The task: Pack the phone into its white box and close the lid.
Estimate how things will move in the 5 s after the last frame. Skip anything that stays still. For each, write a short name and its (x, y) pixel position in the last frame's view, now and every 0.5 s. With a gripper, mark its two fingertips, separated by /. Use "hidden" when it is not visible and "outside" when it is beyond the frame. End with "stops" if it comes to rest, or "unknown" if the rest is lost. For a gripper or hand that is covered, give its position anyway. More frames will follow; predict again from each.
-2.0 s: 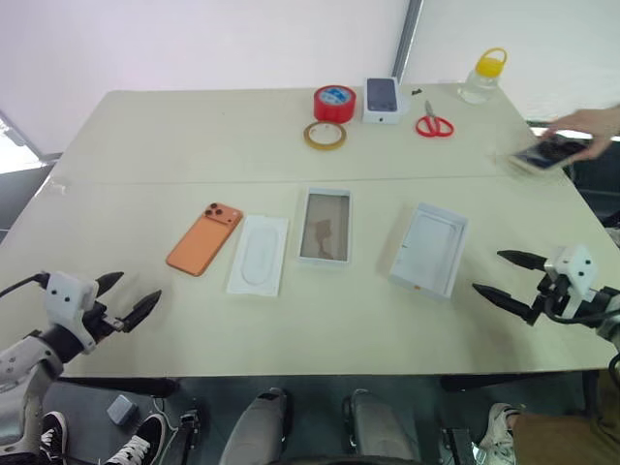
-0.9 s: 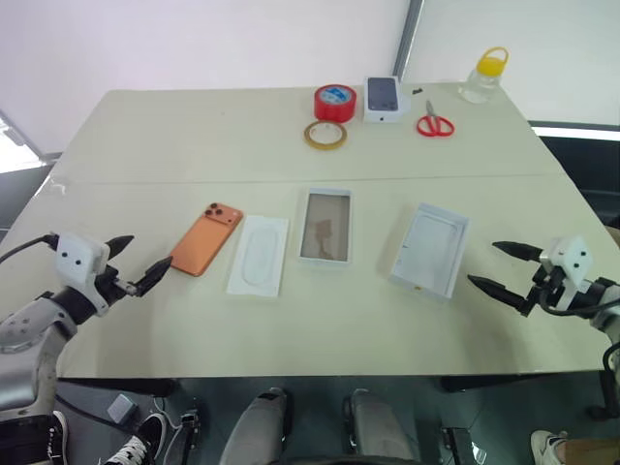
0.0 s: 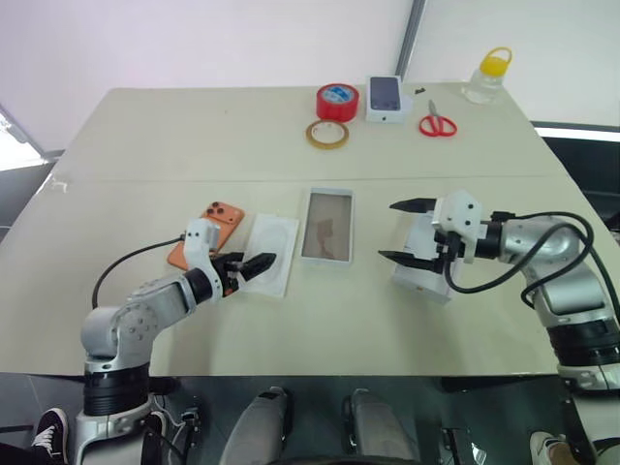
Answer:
white insert tray: (268, 256) (270, 256) (277, 258) (268, 241) (259, 224) (266, 220) (284, 236) (297, 248) stops
white box base with brown interior: (326, 228) (326, 228) (328, 228) (321, 232) (314, 236) (300, 245) (300, 250) stops
left gripper: (254, 257)/(276, 255) (258, 262)/(265, 256) (260, 266)/(264, 263) (250, 250)/(254, 246) (241, 233)/(244, 230) (248, 229)/(251, 226) (266, 242)/(269, 238) (273, 245)/(280, 239) (237, 232)/(245, 225) (187, 233)/(194, 226) (194, 247)/(203, 239)
right gripper: (388, 206)/(378, 252) (387, 203)/(374, 249) (383, 201)/(370, 247) (351, 230)/(341, 260) (319, 259)/(313, 272) (305, 272)/(301, 285) (332, 260)/(330, 285) (345, 241)/(340, 259) (298, 237)/(297, 240) (284, 255)/(283, 258) (252, 235)/(251, 237)

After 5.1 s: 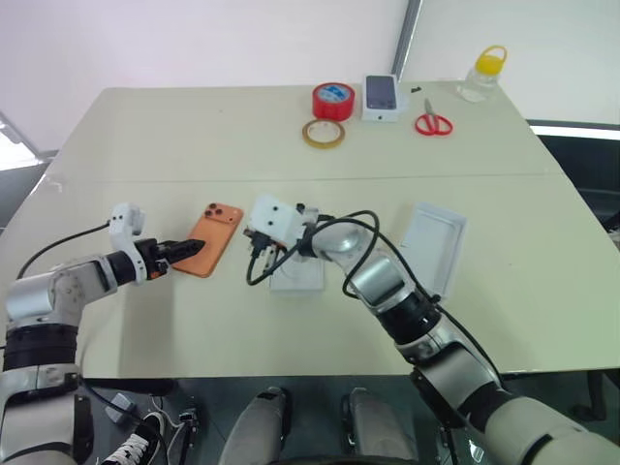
orange phone: (207, 240) (221, 245) (218, 246) (223, 246) (221, 246) (215, 243) (209, 237) (209, 232) (212, 229) (217, 225) (225, 221)
white insert tray: (297, 248) (295, 248) (294, 248) (293, 249) (293, 249) (293, 249) (293, 249) (294, 249) (294, 249) (287, 252) (278, 251)
white box base with brown interior: (297, 250) (295, 250) (294, 251) (293, 251) (293, 251) (293, 251) (293, 251) (294, 251) (294, 251) (287, 254) (278, 253)
left gripper: (196, 250)/(205, 242) (207, 252)/(219, 245) (205, 247)/(219, 238) (213, 253)/(229, 243) (223, 256)/(232, 249) (223, 252)/(229, 248) (219, 246)/(223, 242) (220, 240)/(224, 236) (224, 236)/(228, 232) (228, 233)/(232, 229) (236, 230)/(240, 226)
right gripper: (245, 231)/(244, 233) (239, 250)/(238, 254) (238, 250)/(237, 254) (239, 252)/(238, 256) (238, 253)/(237, 257) (239, 241)/(235, 252) (242, 221)/(235, 242) (285, 273)/(289, 317) (289, 280)/(289, 301) (285, 288)/(285, 295) (278, 276)/(274, 301)

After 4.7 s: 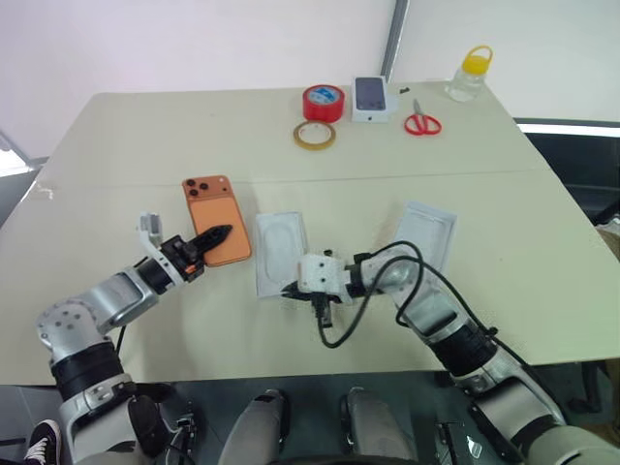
orange phone: (217, 221) (230, 221) (253, 236) (269, 246) (274, 248) (285, 249) (328, 250) (373, 257) (393, 265) (388, 265) (384, 263)
white insert tray: (283, 254) (274, 250) (271, 248) (271, 248) (274, 248) (285, 249) (328, 250) (373, 257) (393, 265) (388, 265) (384, 263)
white box base with brown interior: (283, 256) (274, 252) (271, 251) (271, 251) (274, 251) (285, 251) (328, 252) (373, 260) (394, 267) (389, 267) (385, 265)
white box lid with orange phone picture: (420, 249) (420, 249) (420, 249) (420, 249) (423, 250) (430, 253) (450, 259) (469, 265) (477, 266) (476, 262) (483, 257)
left gripper: (229, 230)/(232, 226) (241, 230)/(245, 227) (262, 242)/(266, 238) (252, 244)/(262, 235) (232, 243)/(238, 237) (249, 246)/(252, 246) (301, 245)/(303, 249) (345, 251)/(346, 255) (362, 261)/(363, 264) (344, 255)/(348, 261) (297, 224)/(313, 241)
right gripper: (282, 290)/(281, 295) (275, 266)/(270, 305) (299, 240)/(290, 282) (304, 231)/(294, 272) (308, 227)/(305, 243) (316, 240)/(315, 244) (355, 253)/(354, 256) (401, 260)/(400, 264) (421, 268)/(420, 271) (425, 265)/(421, 271) (447, 223)/(426, 244)

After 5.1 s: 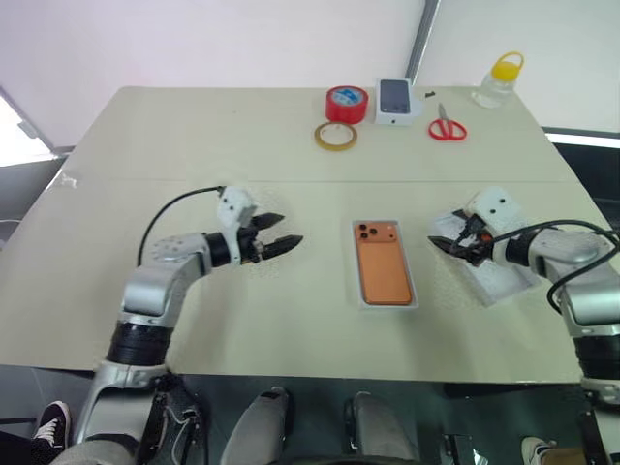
white box lid with orange phone picture: (484, 256) (481, 253) (466, 235) (443, 207) (397, 180) (336, 209) (320, 246) (331, 250) (358, 253) (358, 265) (361, 269)
left gripper: (285, 216)/(303, 236) (275, 231)/(290, 271) (274, 233)/(288, 275) (273, 227)/(289, 269) (272, 221)/(291, 259) (273, 216)/(294, 251) (287, 225)/(302, 249) (319, 250)/(321, 253) (342, 251)/(344, 253) (333, 260)/(335, 263) (327, 273)/(329, 275)
right gripper: (452, 212)/(427, 237) (461, 254)/(439, 277) (446, 245)/(429, 259) (425, 216)/(417, 222) (383, 187)/(380, 188) (334, 223)/(329, 220) (317, 254)/(312, 251) (333, 247)/(327, 243) (376, 231)/(370, 227) (392, 231)/(390, 232) (392, 240)/(390, 242)

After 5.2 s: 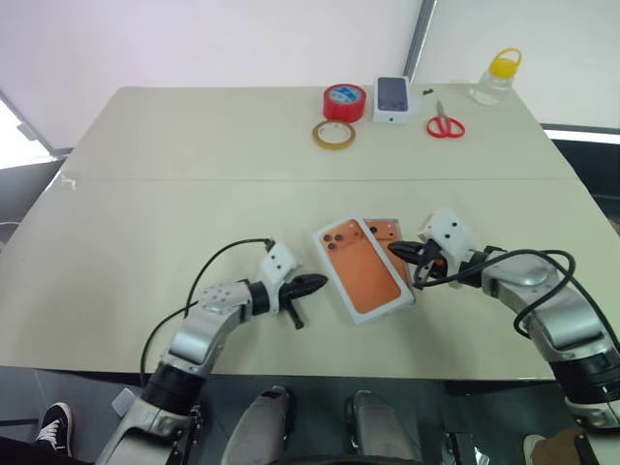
white box lid with orange phone picture: (362, 269) (376, 256) (389, 259) (394, 262) (397, 266) (396, 266) (395, 264) (393, 260) stops
left gripper: (326, 277)/(328, 280) (342, 255)/(344, 258) (357, 253)/(358, 256) (361, 254)/(362, 257) (360, 245)/(361, 248) (365, 256)/(366, 258) (364, 252)/(365, 255) (363, 245)/(364, 248) (360, 228)/(362, 231) (374, 235)/(375, 238) (365, 231)/(373, 243)
right gripper: (388, 244)/(387, 247) (402, 241)/(401, 244) (418, 252)/(417, 255) (425, 251)/(424, 254) (445, 237)/(444, 240) (427, 256)/(426, 258) (425, 255)/(424, 258) (422, 249)/(421, 251) (422, 224)/(421, 227) (399, 254)/(398, 257) (397, 242)/(388, 254)

